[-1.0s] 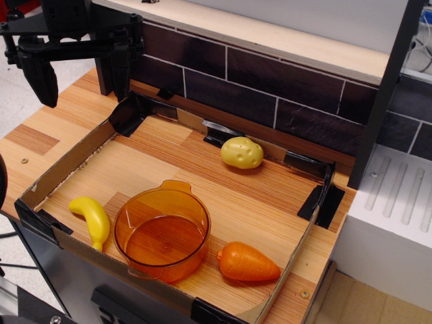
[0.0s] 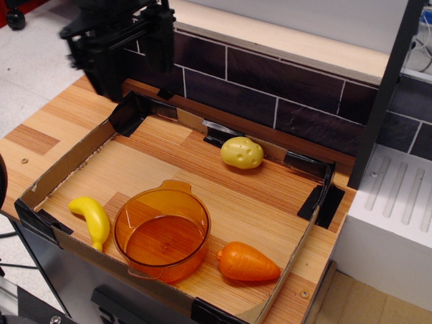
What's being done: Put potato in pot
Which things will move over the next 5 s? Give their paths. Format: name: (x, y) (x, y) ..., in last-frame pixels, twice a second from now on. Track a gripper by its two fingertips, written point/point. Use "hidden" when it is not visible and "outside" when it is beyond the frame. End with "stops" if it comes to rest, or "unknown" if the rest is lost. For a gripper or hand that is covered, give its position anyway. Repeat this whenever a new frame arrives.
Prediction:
yellow toy potato: (242, 153) (242, 153) (242, 153) (242, 153) (242, 155) (238, 166) (238, 169) (234, 139) (205, 123) (163, 166) (168, 227)
black robot gripper: (115, 99)/(164, 72) (156, 115)/(189, 81) (201, 136)/(225, 99) (229, 164)/(248, 127) (232, 176)/(249, 140) (232, 185)/(247, 154) (233, 186)/(246, 159) (226, 158)/(243, 128) (191, 144)/(216, 112) (151, 187)/(178, 154) (143, 227)/(181, 186)

